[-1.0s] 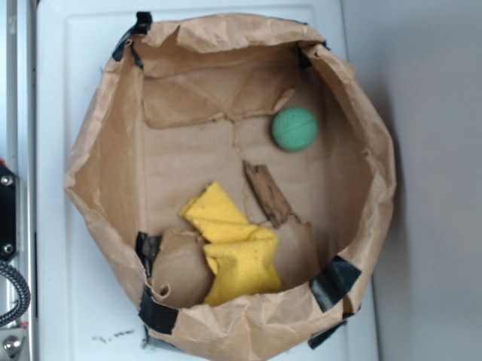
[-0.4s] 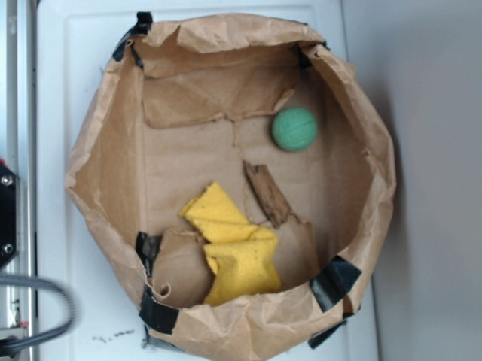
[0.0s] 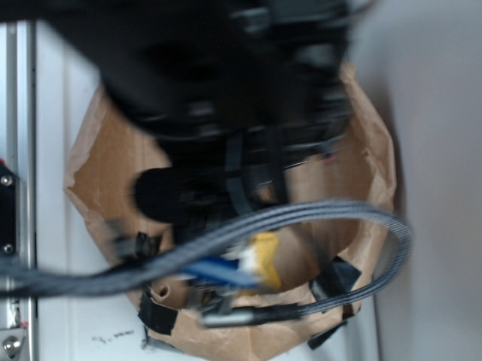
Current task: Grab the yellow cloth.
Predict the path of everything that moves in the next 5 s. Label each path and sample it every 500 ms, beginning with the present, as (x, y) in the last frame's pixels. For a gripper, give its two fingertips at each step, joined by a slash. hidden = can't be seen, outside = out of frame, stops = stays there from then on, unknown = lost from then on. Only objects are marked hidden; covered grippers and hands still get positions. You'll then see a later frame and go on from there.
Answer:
black robot gripper: (197, 263)/(249, 261) (208, 251)/(253, 247) (219, 238)/(257, 234) (203, 274)/(236, 271) (196, 302)/(224, 304) (198, 299)/(223, 300) (228, 277)/(257, 281) (294, 224)/(336, 230) (254, 229)/(297, 237) (214, 283)/(248, 296) (198, 305)/(225, 318)

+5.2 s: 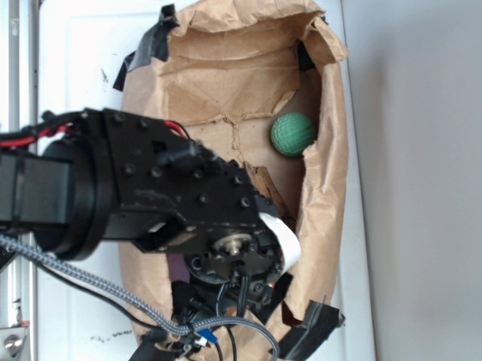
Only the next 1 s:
black robot gripper: (194, 310)/(218, 323) (201, 315)/(225, 328) (207, 275)/(238, 287)

